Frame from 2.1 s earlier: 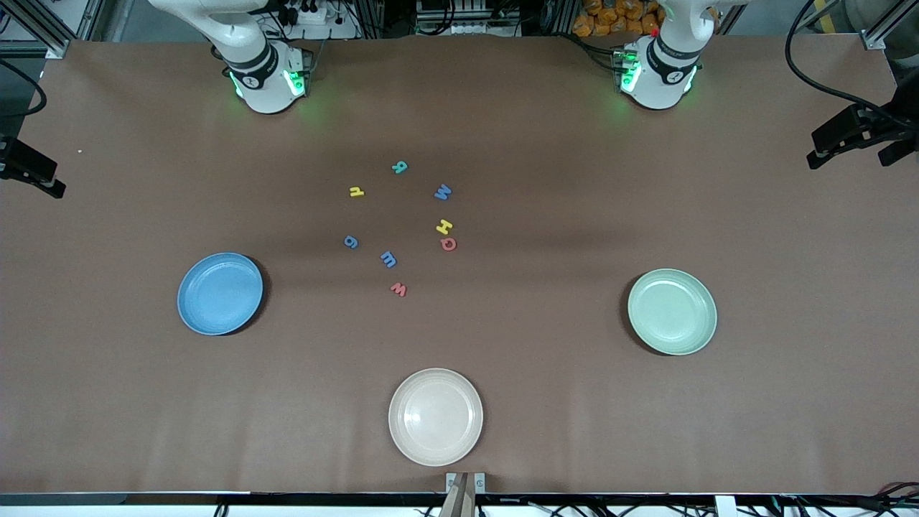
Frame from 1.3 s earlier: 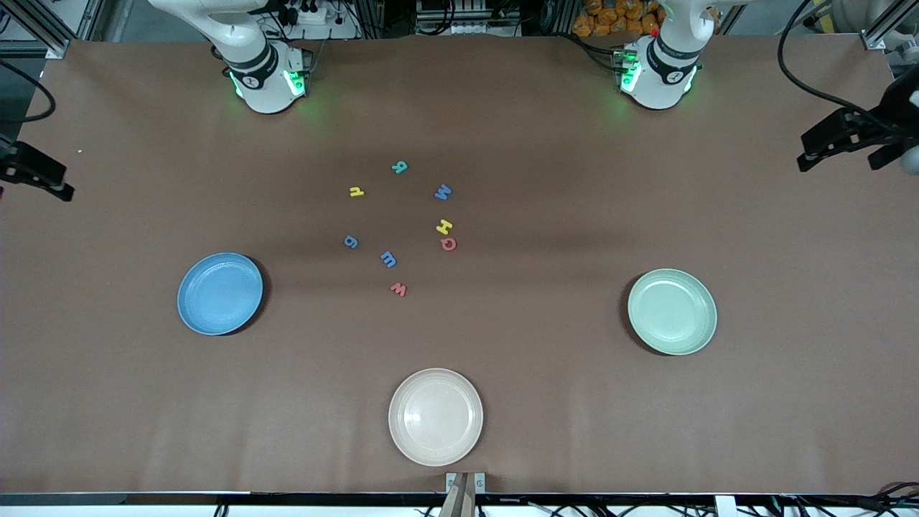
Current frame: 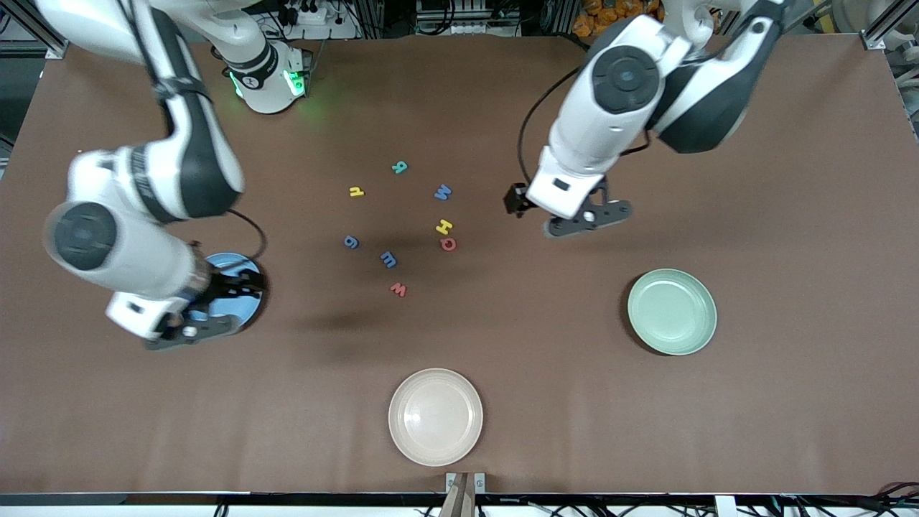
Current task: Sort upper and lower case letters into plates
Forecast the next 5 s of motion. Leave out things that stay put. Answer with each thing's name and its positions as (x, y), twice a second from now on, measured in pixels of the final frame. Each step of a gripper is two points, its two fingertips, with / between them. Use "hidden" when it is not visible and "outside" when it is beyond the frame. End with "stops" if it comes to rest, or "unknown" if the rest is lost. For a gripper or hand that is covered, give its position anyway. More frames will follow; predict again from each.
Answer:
robot's left gripper: (518, 213)/(565, 201) (468, 185)/(511, 193) (461, 184)/(500, 199) (438, 184)/(472, 199) (429, 181)/(461, 195) (428, 182)/(459, 193) (428, 183)/(457, 194) (431, 188)/(455, 198) (440, 200)/(452, 203) (492, 238)/(506, 240) (602, 291)/(617, 289)
robot's right gripper: (208, 306)/(257, 294) (301, 298)/(343, 294) (307, 281)/(345, 269) (313, 266)/(347, 247) (326, 258)/(357, 237) (323, 259)/(354, 238) (328, 256)/(358, 235) (333, 249)/(363, 229) stops

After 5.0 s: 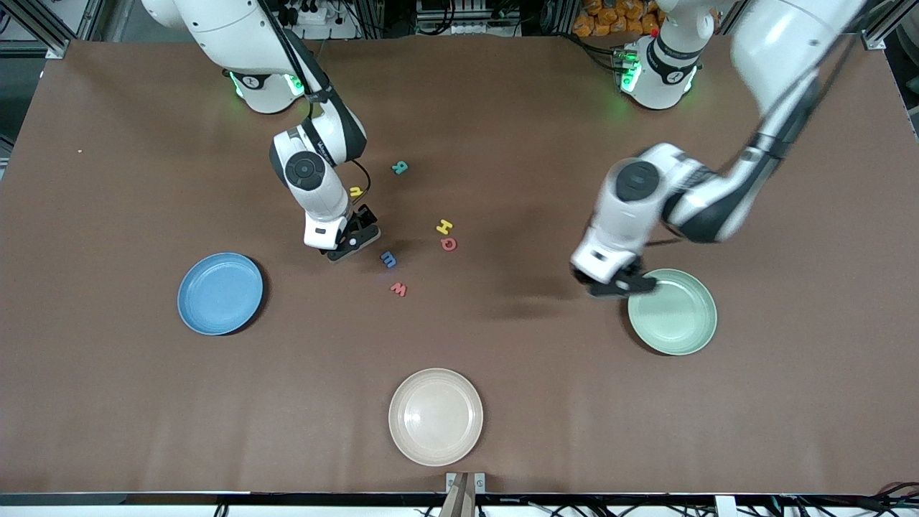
robot's left gripper: (593, 288)/(609, 287) (689, 305)/(704, 303) (681, 307)/(698, 306) (649, 314)/(691, 313) (576, 300)/(616, 298) (505, 278)/(542, 265) (464, 255)/(494, 234) (443, 247)/(468, 222) (433, 237)/(455, 211) stops
robot's right gripper: (336, 250)/(366, 231) (345, 246)/(359, 238) (331, 253)/(341, 248) (277, 276)/(288, 271) (205, 293)/(217, 287) (174, 311)/(205, 294) (176, 319)/(213, 297) stops

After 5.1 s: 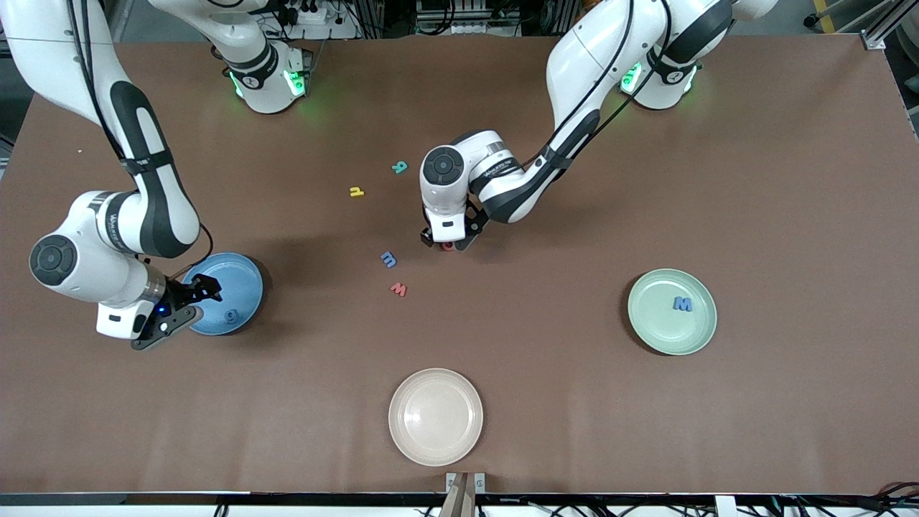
robot's left gripper: (434, 239)/(454, 215) (432, 238)/(450, 216) (434, 237)/(448, 220) (438, 239)/(446, 230) (479, 271)/(491, 263) (605, 314)/(619, 308) (660, 315)/(674, 310) (666, 315)/(685, 308) (651, 319)/(690, 306) (635, 317)/(676, 306) (626, 313)/(669, 304)
robot's right gripper: (182, 320)/(217, 298) (182, 320)/(217, 298) (182, 320)/(217, 298) (188, 321)/(223, 298) (253, 329)/(285, 300) (322, 323)/(350, 292) (381, 310)/(408, 282) (378, 311)/(404, 283) (389, 304)/(412, 276) stops

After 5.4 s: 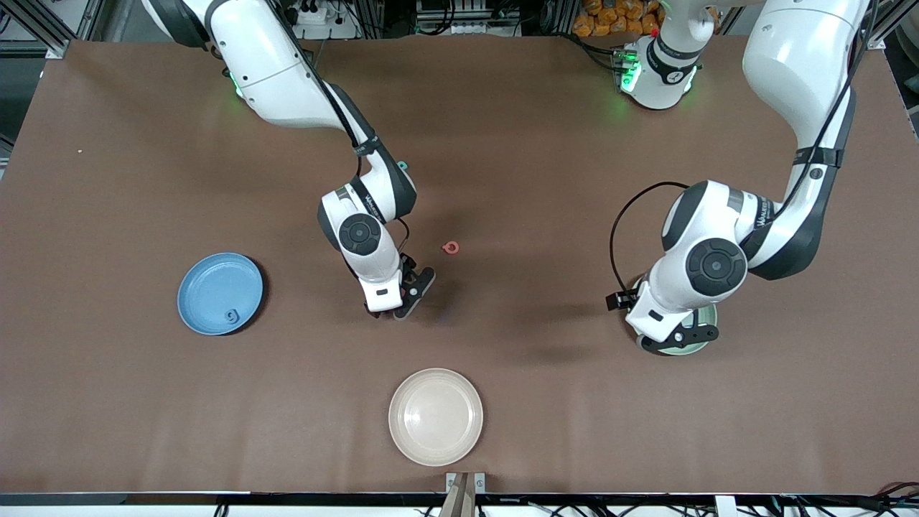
robot's left gripper: (619, 305)/(663, 297) (616, 303)/(660, 295) (620, 301)/(652, 296) (589, 288)/(617, 285) (523, 275)/(551, 273) (463, 261)/(492, 266) (445, 240)/(470, 260) (441, 238)/(460, 260) (441, 238)/(458, 258) (445, 246)/(453, 256) (536, 296)/(549, 303)
robot's right gripper: (385, 309)/(407, 280) (386, 308)/(406, 281) (395, 298)/(401, 290) (366, 319)/(374, 311) (262, 325)/(272, 317) (217, 301)/(227, 294) (201, 310)/(234, 288) (201, 313)/(235, 290) (209, 312)/(243, 291) (212, 314)/(247, 293) (228, 312)/(263, 293)

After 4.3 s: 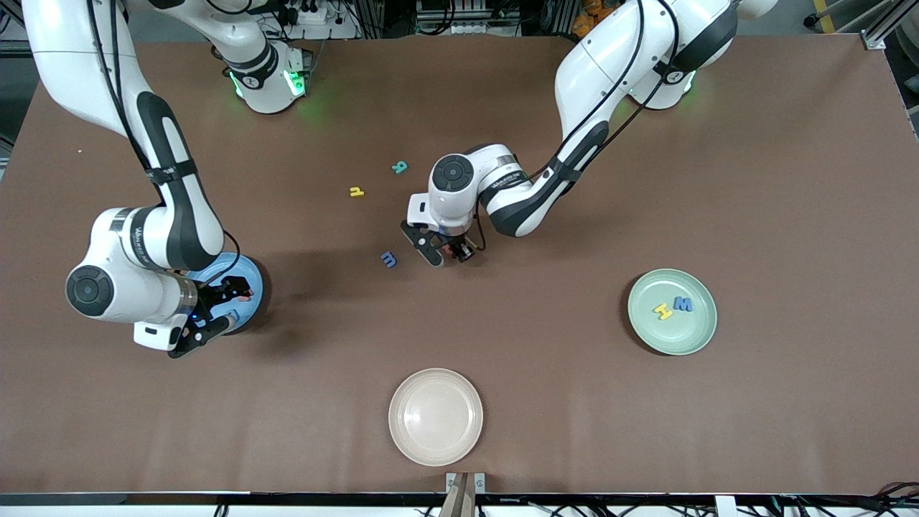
red letter Q: (449, 248) hidden hidden hidden hidden hidden (662, 309) stops
robot's left gripper: (444, 244)/(454, 255) (476, 266)/(487, 275) (633, 325)/(649, 329) (659, 312)/(674, 314) (674, 321)/(715, 324) (706, 316)/(759, 318) (719, 285)/(775, 284) (754, 257)/(813, 251) (753, 247)/(814, 242) (749, 245)/(809, 240) (697, 240)/(756, 241)
robot's right gripper: (211, 314)/(246, 293) (221, 313)/(256, 293) (250, 306)/(287, 291) (321, 285)/(357, 268) (346, 270)/(379, 252) (369, 258)/(402, 240) (368, 265)/(400, 248) (368, 266)/(400, 250) (372, 268)/(398, 255) (378, 268)/(388, 264) (296, 295)/(307, 291)

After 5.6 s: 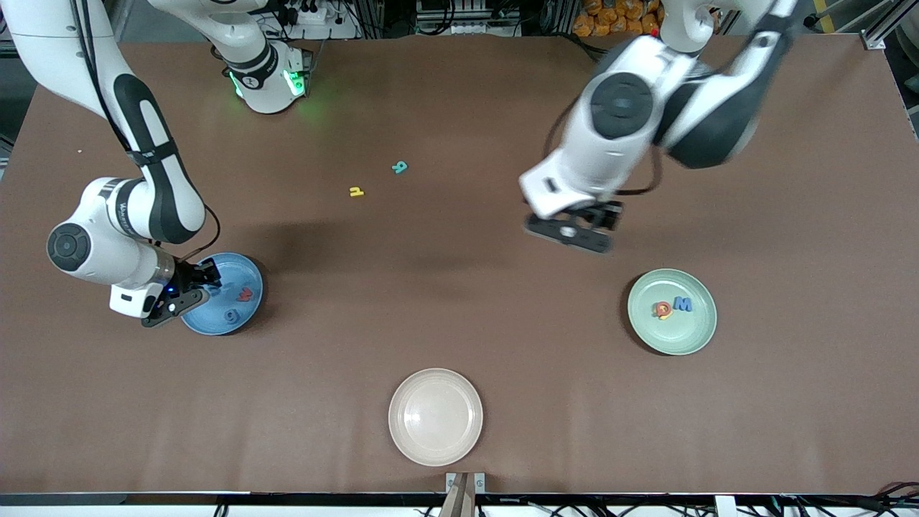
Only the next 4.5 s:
robot's left gripper: (541, 212)/(589, 227) (437, 174)/(475, 190) (392, 151)/(424, 171) (383, 146)/(410, 168) (388, 137)/(412, 158) (391, 155)/(415, 174) (389, 154)/(414, 172) (392, 155)/(417, 172) (390, 159)/(414, 175) (395, 169)/(404, 176)
robot's right gripper: (205, 290)/(217, 283) (190, 298)/(224, 279) (184, 301)/(220, 282) (168, 283)/(202, 267) (160, 272)/(193, 257) stops

